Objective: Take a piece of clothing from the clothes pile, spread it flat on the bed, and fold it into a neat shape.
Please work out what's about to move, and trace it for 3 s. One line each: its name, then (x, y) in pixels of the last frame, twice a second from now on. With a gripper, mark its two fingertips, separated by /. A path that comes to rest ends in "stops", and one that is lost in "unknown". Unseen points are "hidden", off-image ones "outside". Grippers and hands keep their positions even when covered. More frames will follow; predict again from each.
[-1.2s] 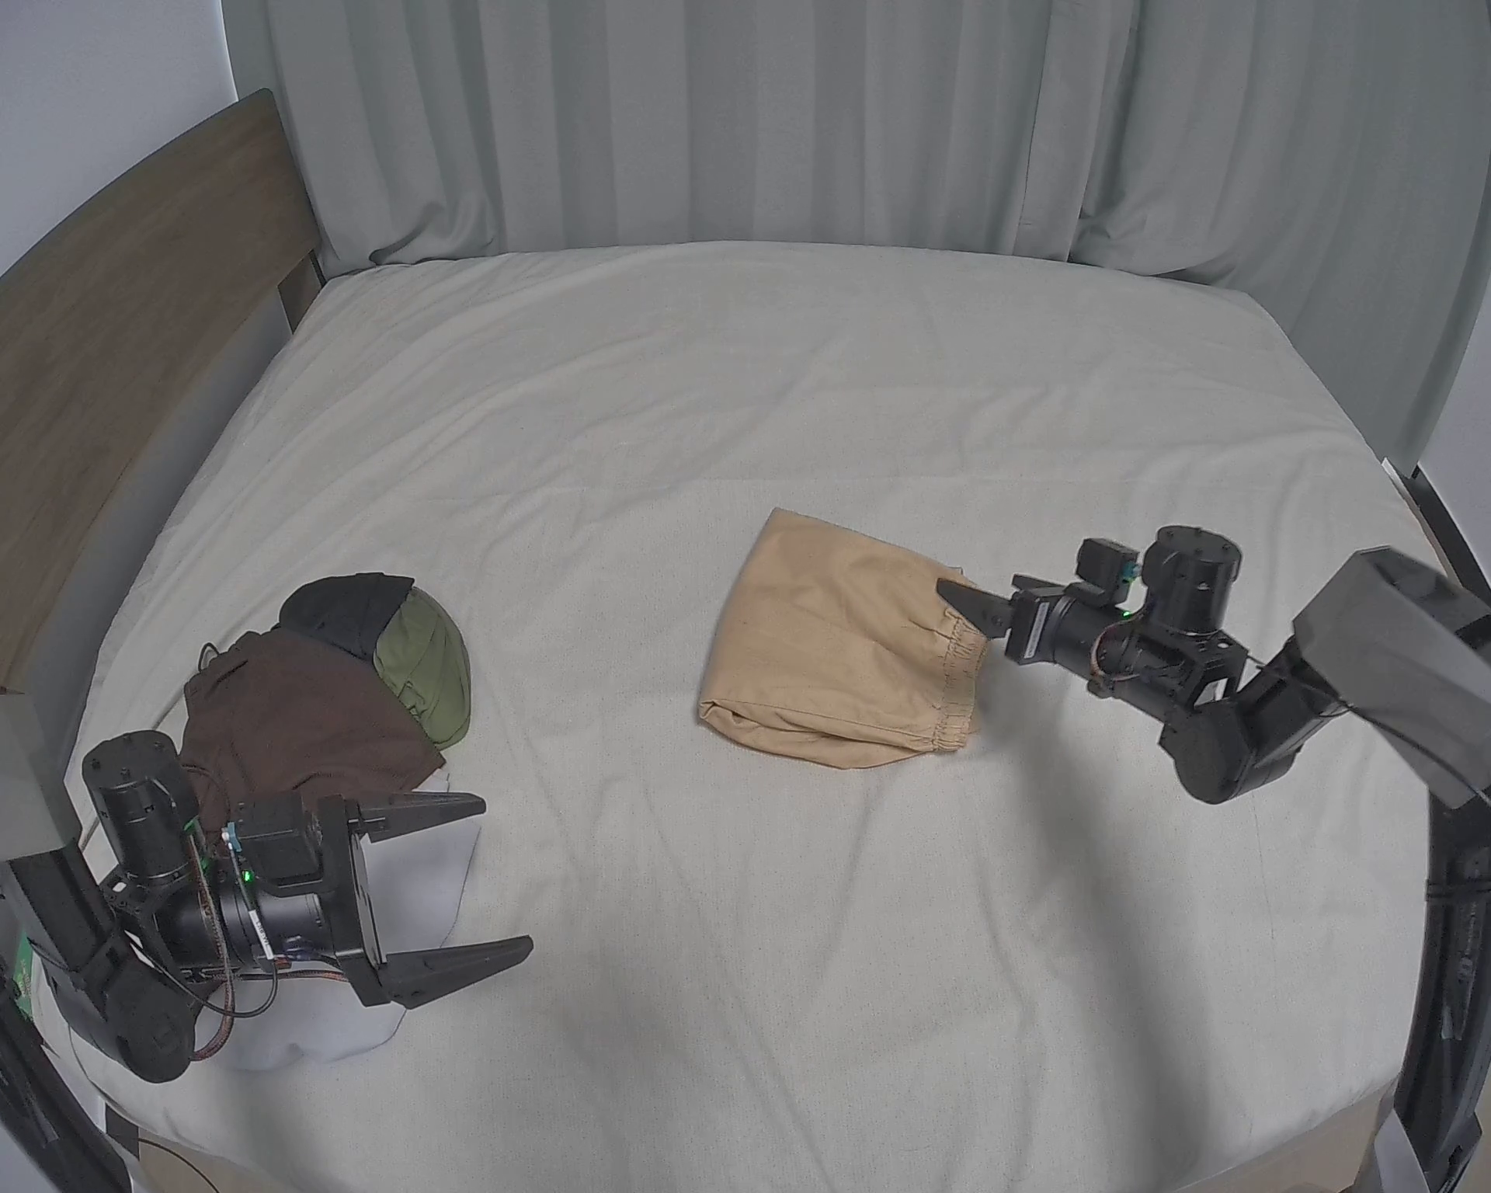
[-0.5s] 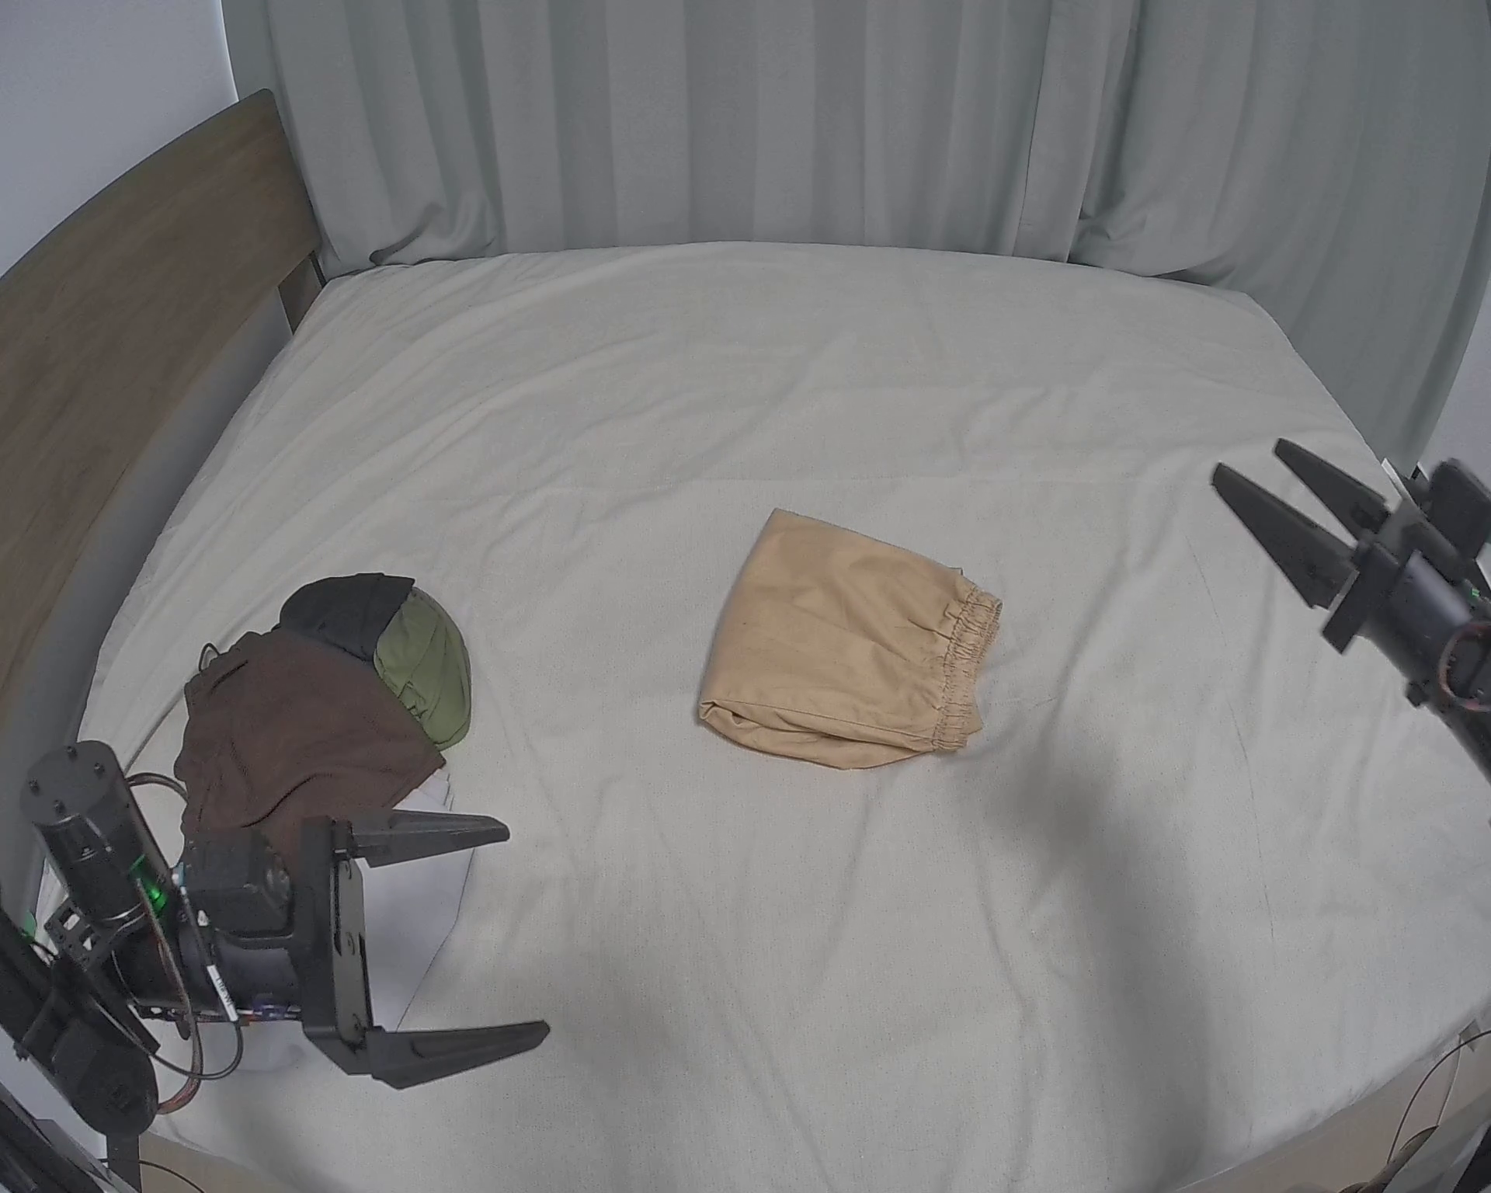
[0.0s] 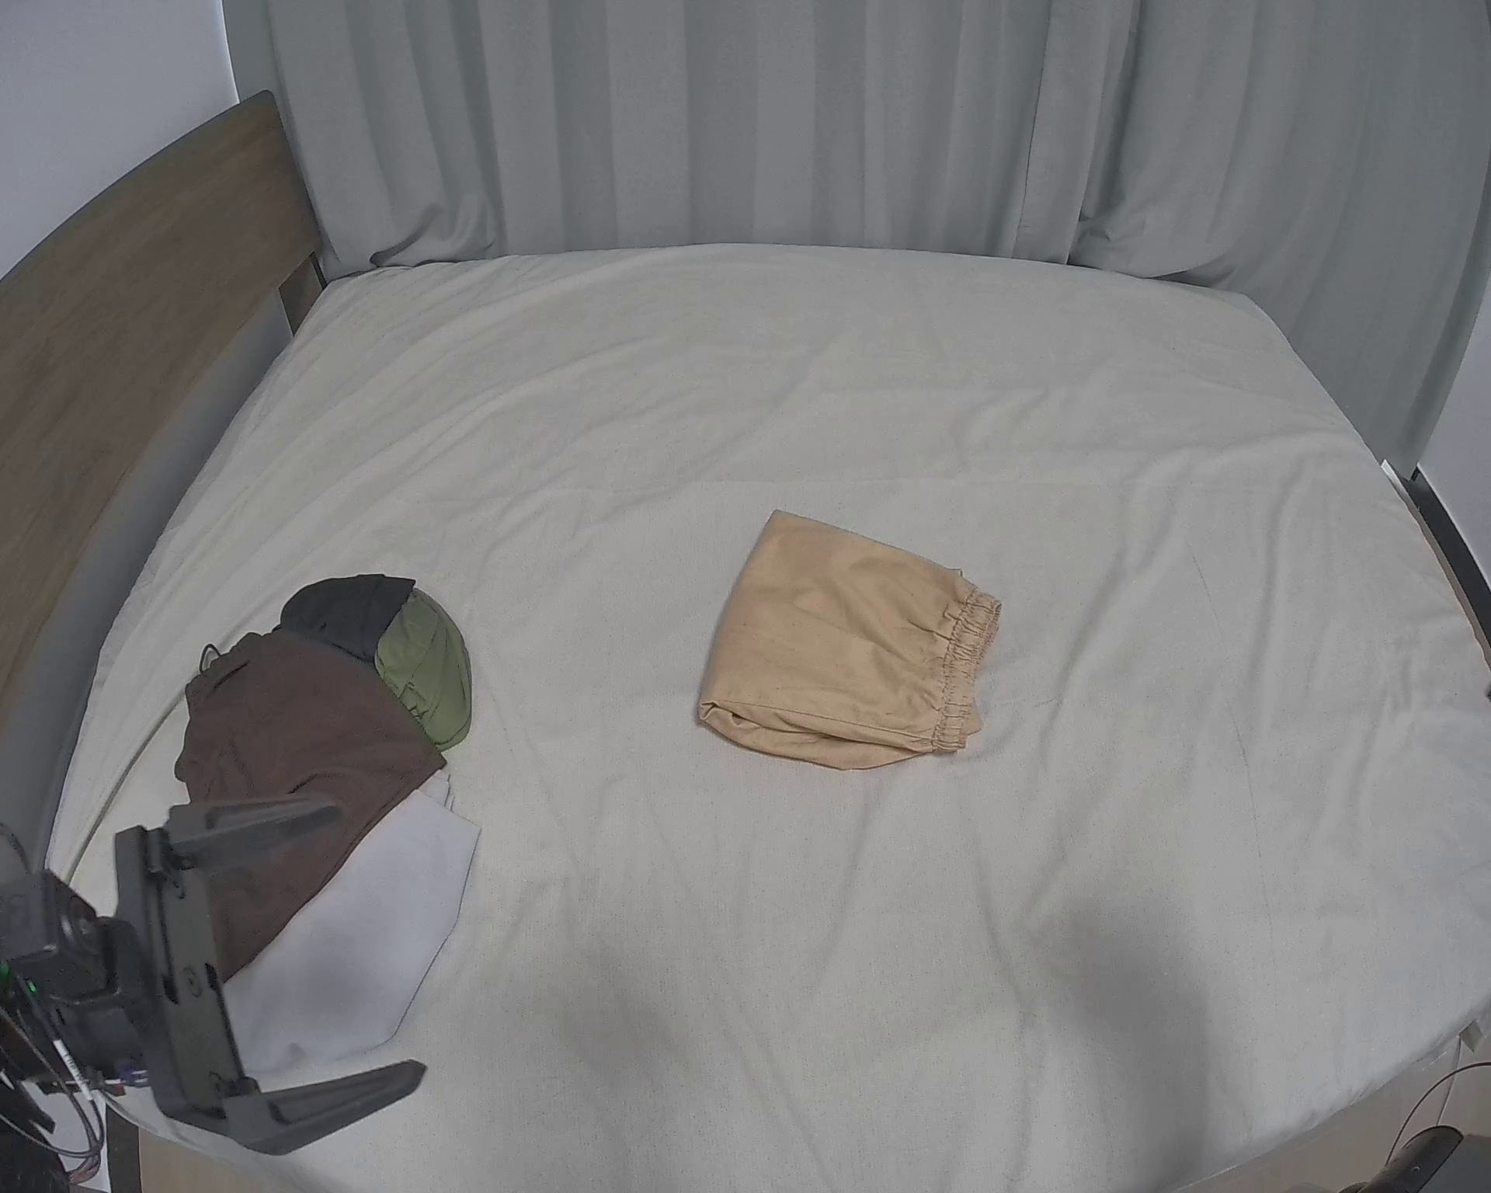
robot's left gripper: (335, 815)/(411, 1064) (150, 884)/(264, 1132) (134, 1013)/outside (134, 1025)/outside (146, 1025)/(269, 1169) (119, 1014)/(239, 1142) (75, 991)/(186, 1074)
robot's right gripper: outside outside outside (1411, 1006)/(1482, 906) (1397, 995)/(1478, 930) (1418, 976)/outside (1420, 983)/outside

